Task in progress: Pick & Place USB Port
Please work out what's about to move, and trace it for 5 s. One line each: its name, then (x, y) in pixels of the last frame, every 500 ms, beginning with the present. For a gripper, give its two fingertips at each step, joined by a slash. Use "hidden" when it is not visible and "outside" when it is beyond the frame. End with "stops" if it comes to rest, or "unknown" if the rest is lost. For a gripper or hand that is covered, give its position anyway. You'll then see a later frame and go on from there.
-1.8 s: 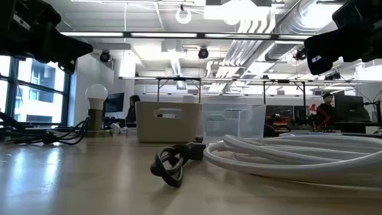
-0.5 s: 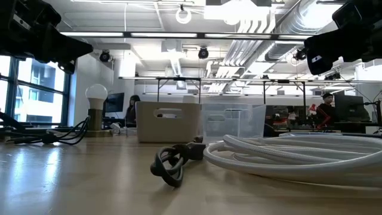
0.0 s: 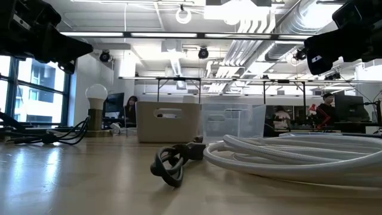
robot's left gripper: (91, 50)/(91, 50) (92, 50)/(91, 50) (96, 53)/(96, 53) (97, 49)/(97, 49) (86, 47)/(85, 47) (77, 38)/(75, 37) (68, 87)/(58, 85) (82, 101)/(68, 101) (84, 113)/(69, 114) (87, 124)/(71, 126) (88, 133)/(85, 134)
robot's right gripper: (307, 43)/(306, 44) (307, 43)/(306, 44) (307, 43)/(306, 44) (302, 43)/(301, 44) (298, 41)/(297, 42) (297, 46)/(291, 53) (293, 49)/(287, 59) (298, 45)/(289, 57) (298, 46)/(289, 58) (299, 47)/(289, 59) (303, 43)/(291, 56)

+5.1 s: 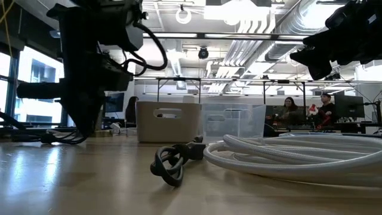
thin black cable: (51, 137) (53, 133) (79, 58) (156, 3) (210, 7) (226, 8) (228, 13) (229, 20) (227, 19) (226, 31) (227, 54)
robot's left gripper: (88, 134)/(87, 134) (91, 122)/(91, 122) (119, 43)/(119, 43) outside outside outside outside outside outside outside outside
robot's right gripper: (303, 44)/(290, 57) (302, 43)/(290, 55) (301, 40)/(289, 49) (301, 24)/(289, 32) (287, 21)/(276, 28) (259, 17)/(251, 24) (235, 1)/(227, 11) (226, 11)/(225, 12) (226, 12)/(226, 12) (227, 17)/(227, 17) (230, 53)/(231, 54)

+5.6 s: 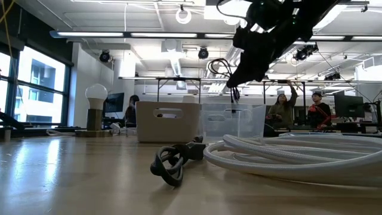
thin black cable: (227, 82) (227, 107) (227, 132) stops
coiled blue cable: (316, 137) (316, 137) (316, 137) (316, 137) (316, 137) (316, 137) (315, 136) (307, 133) (303, 106) (298, 77) (290, 54)
robot's left gripper: outside outside outside outside outside (171, 6)/(167, 5) (171, 4)/(166, 3) (171, 3)/(166, 1) (173, 2)/(168, 0) (205, 9)/(198, 10) (216, 19)/(208, 25)
robot's right gripper: (227, 84)/(227, 85) (227, 76)/(228, 80) (282, 75)/(281, 77) (314, 98)/(306, 98) (322, 112)/(311, 111) (327, 126)/(315, 124) (318, 146)/(307, 140) (313, 146)/(312, 146) (312, 116)/(311, 115) (289, 50)/(287, 51) (294, 23)/(291, 24)

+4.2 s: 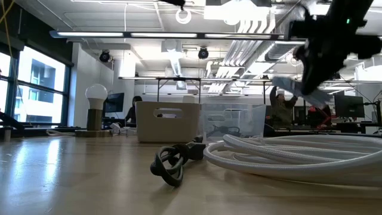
coiled blue cable: (302, 91) (295, 68) (288, 44) (281, 26) (277, 26) (267, 29) (253, 30) (248, 37) (240, 41) (214, 38) (175, 50)
robot's left gripper: (183, 4)/(178, 3) (213, 15)/(206, 19) (219, 16)/(211, 22) (223, 9)/(217, 15) (227, 4)/(218, 11) (231, 14)/(221, 22) (234, 11)/(224, 19) (231, 26)/(229, 28) (227, 34)/(225, 36) (201, 25)/(201, 26) (163, 43)/(163, 43)
robot's right gripper: (302, 92)/(301, 92) (293, 26)/(290, 27) (296, 17)/(293, 19) outside/(302, 3) outside/(298, 3) outside outside/(271, 2) (263, 10)/(260, 13) (256, 15)/(241, 26) (271, 19)/(262, 25) (275, 22)/(267, 27)

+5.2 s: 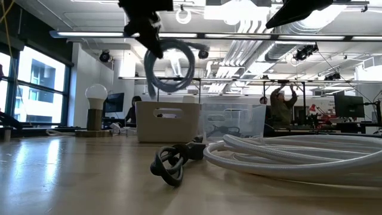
coiled blue cable: (171, 66) (170, 87) (164, 100) (165, 108) (166, 115) stops
coiled white braided cable: (300, 158) (300, 158) (300, 158) (300, 158) (300, 158) (300, 158) (300, 158) (300, 158) (300, 158) (319, 159) (326, 156)
beige plastic basket: (168, 122) (167, 122) (158, 122) stops
robot's left gripper: (162, 58)/(162, 58) (162, 77)/(161, 78) (156, 90)/(156, 90) (161, 104)/(159, 106) (166, 86)/(164, 89) (157, 66)/(151, 65) (152, 51)/(141, 49) (150, 46)/(138, 43) (146, 37)/(134, 35) (152, 26)/(139, 23) (160, 22)/(150, 17)
robot's right gripper: (275, 22)/(267, 27) (277, 23)/(269, 29) (280, 22)/(271, 30) (285, 25)/(274, 33) (286, 26)/(275, 34) (290, 29)/(278, 36) (317, 57)/(298, 71) (318, 98)/(298, 112) (328, 115)/(302, 131) (326, 151)/(309, 155) (306, 150)/(306, 150)

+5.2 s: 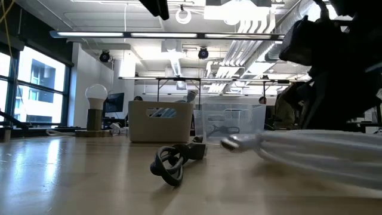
coiled white braided cable: (322, 154) (320, 102) (318, 50) (313, 8) (296, 6) (285, 6) (278, 10) (258, 9) (221, 5) (168, 27) (162, 64)
robot's left gripper: (166, 20)/(158, 18) (179, 41)/(172, 42) (229, 8)/(227, 6) outside outside outside outside outside outside (166, 46)/(166, 46) (158, 79)/(157, 79)
robot's right gripper: (299, 140)/(298, 140) (305, 48)/(304, 49) (305, 0)/(305, 1) outside outside outside outside outside outside outside outside

